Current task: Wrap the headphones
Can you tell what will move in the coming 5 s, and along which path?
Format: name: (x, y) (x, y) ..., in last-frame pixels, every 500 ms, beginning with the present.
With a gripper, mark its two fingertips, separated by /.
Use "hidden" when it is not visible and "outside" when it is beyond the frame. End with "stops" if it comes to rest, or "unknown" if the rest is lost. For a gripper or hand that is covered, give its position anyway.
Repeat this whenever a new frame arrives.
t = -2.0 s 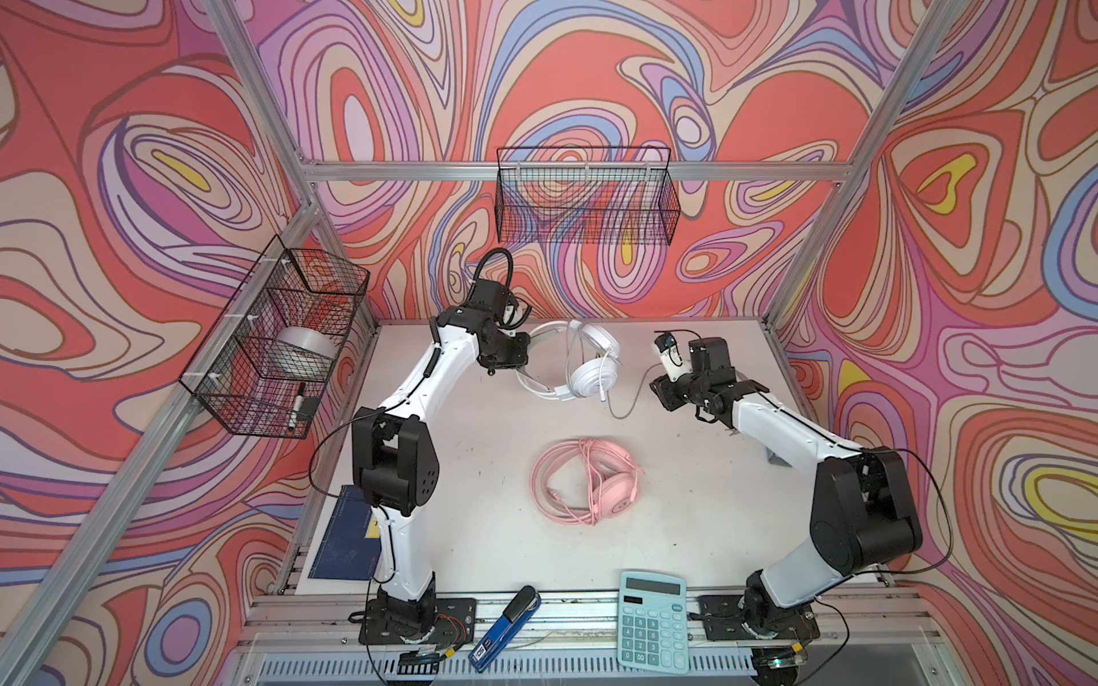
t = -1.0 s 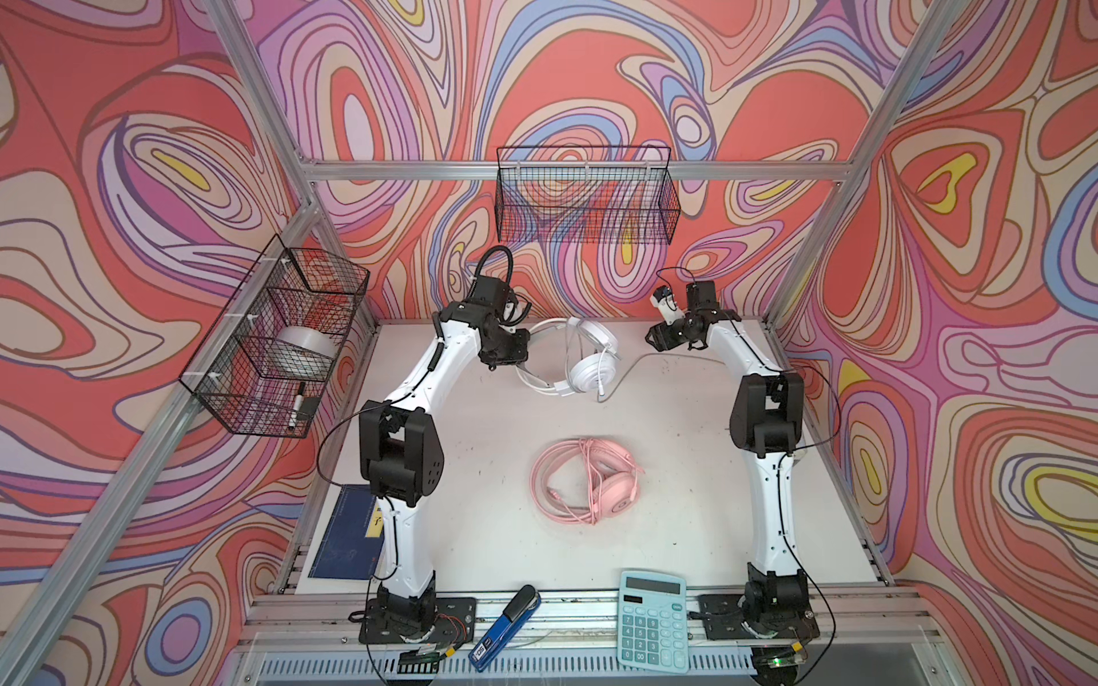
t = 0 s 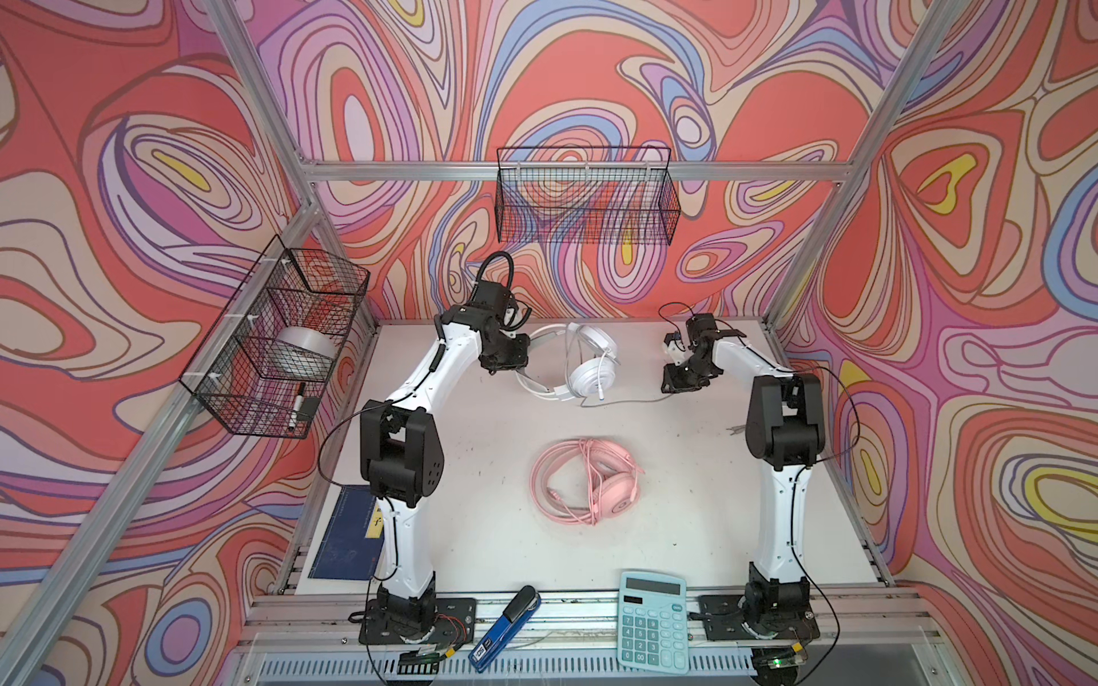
white headphones: (571, 362) (571, 365) (571, 365) (571, 368) (570, 369) (570, 362) (563, 345) (554, 345) (562, 359) (570, 373) (578, 389)
robot's left gripper: (524, 364)/(525, 364) (524, 367)/(525, 367) (524, 368)/(526, 368) (523, 371)/(525, 371) (522, 371)/(524, 371) (520, 366)/(522, 366) (512, 347)/(514, 346) (500, 355)/(502, 355) (506, 364)/(508, 364) (517, 369)/(519, 369) (533, 378)/(535, 378)
robot's right gripper: (663, 391)/(673, 389) (668, 382)/(681, 366) (652, 367)/(659, 350) (650, 382)/(655, 366) (655, 380)/(656, 377) (658, 392)/(658, 392) (646, 392)/(646, 391) (633, 389)/(633, 388) (620, 359)/(620, 358) (609, 339)/(610, 338) (601, 330)/(601, 329)

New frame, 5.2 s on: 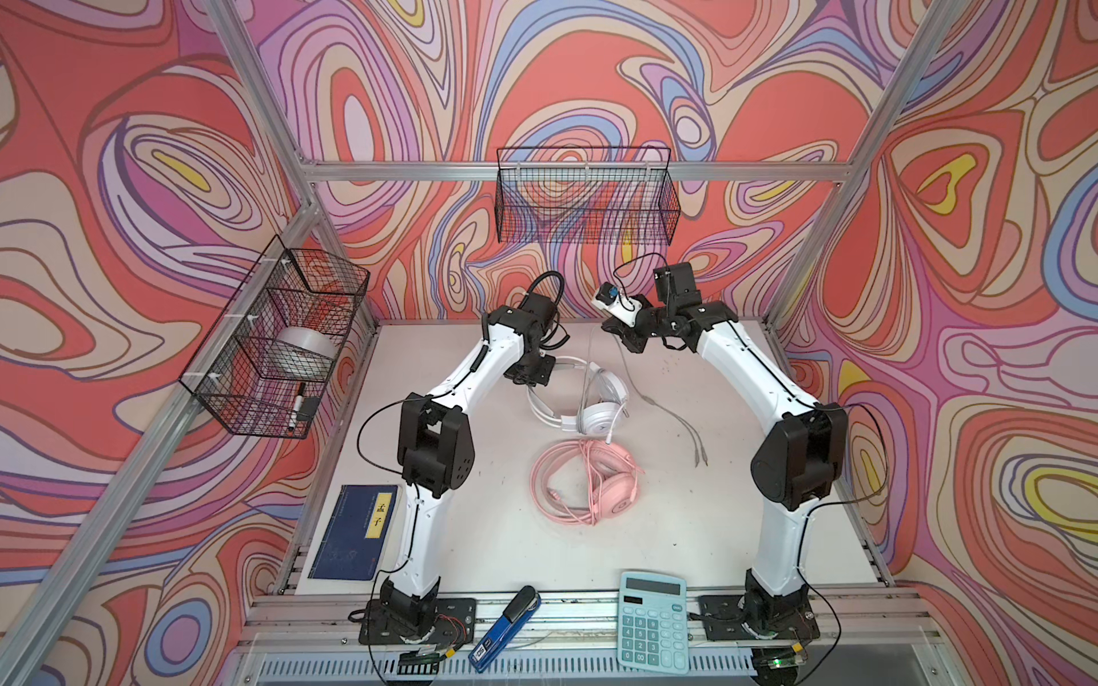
white headphones: (582, 396) (585, 386) (583, 400) (584, 397) (585, 395) (586, 396) (587, 395) (588, 379) (586, 359) stops
robot's right gripper: (604, 327)/(604, 326) (610, 337)/(611, 336) (621, 348)/(629, 343) (644, 347)/(663, 343) (684, 403)/(715, 406) (692, 452)/(717, 458) (697, 451)/(707, 454) (699, 453)/(704, 454) (680, 445)/(684, 445) (663, 416)/(664, 416) (662, 428)/(667, 427)

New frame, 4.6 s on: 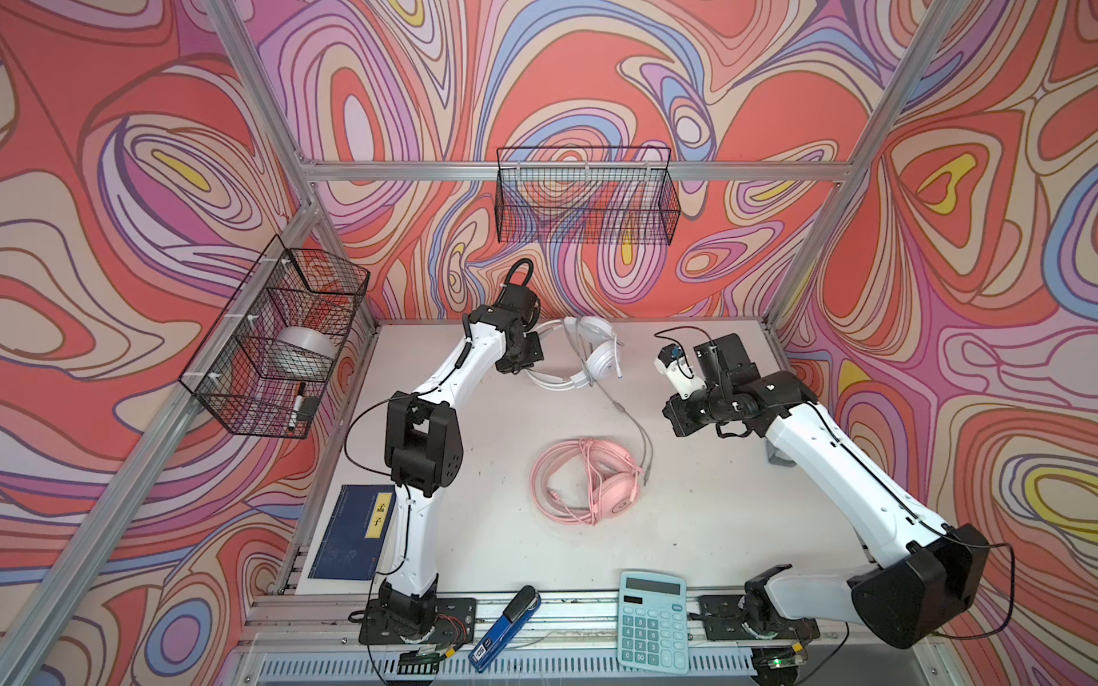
robot's right gripper: (664, 413)/(665, 413) (659, 434)/(667, 433) (646, 465)/(659, 468) (641, 475)/(654, 479) (655, 478)/(665, 479) (658, 482)/(661, 482) (664, 455)/(667, 455) (680, 422)/(683, 421) (676, 412)/(678, 410) (668, 366)/(670, 363) (655, 314)/(657, 312)

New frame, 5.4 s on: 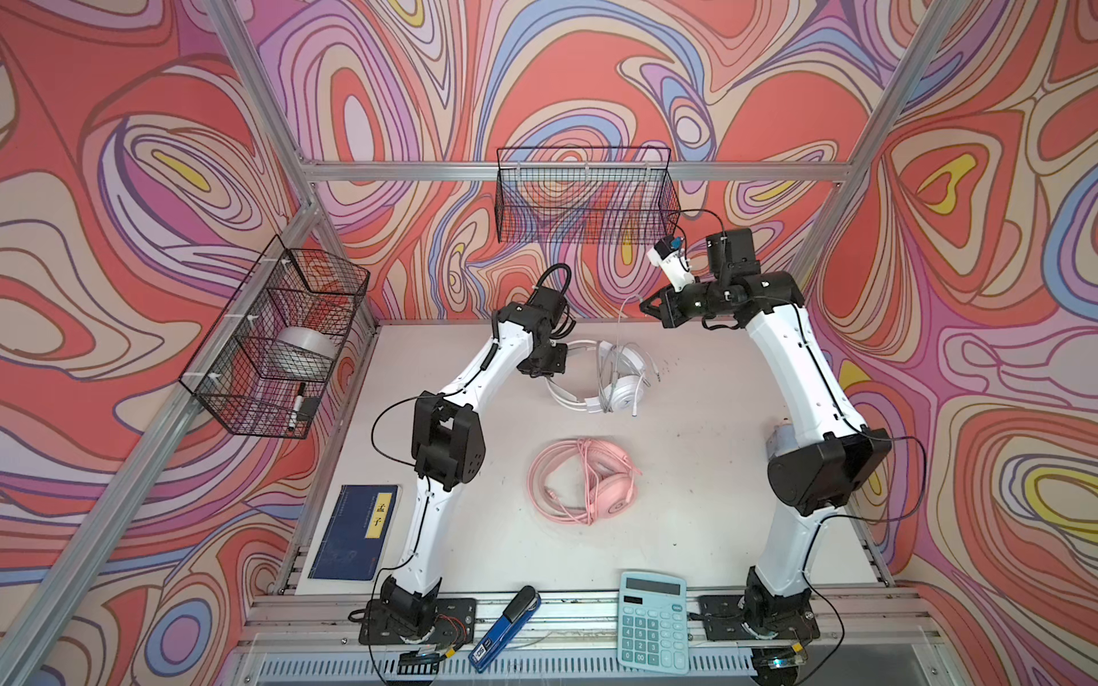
white headphones: (600, 376) (604, 388) (606, 391) (606, 403) (595, 401) (581, 380) (573, 375) stops
robot's left gripper: (551, 373)/(553, 373) (554, 383)/(556, 383) (556, 385)/(558, 385) (555, 393)/(557, 393) (545, 394)/(547, 394) (528, 371)/(530, 371) (527, 379)/(529, 379) (525, 380)/(527, 380) (522, 379)/(528, 379) (518, 378)/(536, 378) (514, 379)/(541, 375)
robot's right gripper: (641, 307)/(643, 306) (628, 313)/(630, 313) (622, 331)/(623, 332) (642, 335)/(653, 340) (659, 344)/(674, 349) (676, 341)/(710, 346) (671, 394)/(705, 396) (675, 399)/(711, 400) stops

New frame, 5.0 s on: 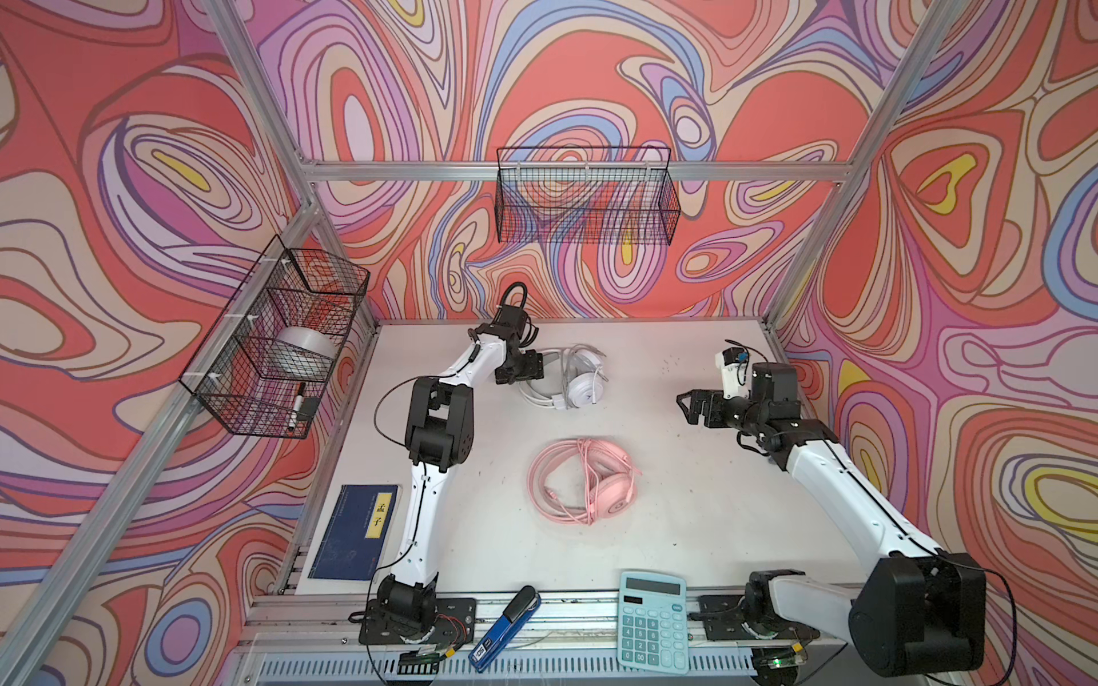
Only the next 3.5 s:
robot's left gripper: (514, 379)/(541, 375) (463, 346)/(507, 343) (406, 424)/(452, 417) (400, 435)/(443, 423) (389, 432)/(431, 418) (411, 426)/(452, 419) stops
robot's right gripper: (678, 398)/(714, 398) (687, 369)/(727, 368) (705, 402)/(747, 408) (705, 403)/(748, 409) (696, 403)/(736, 407) (688, 395)/(727, 396) stops

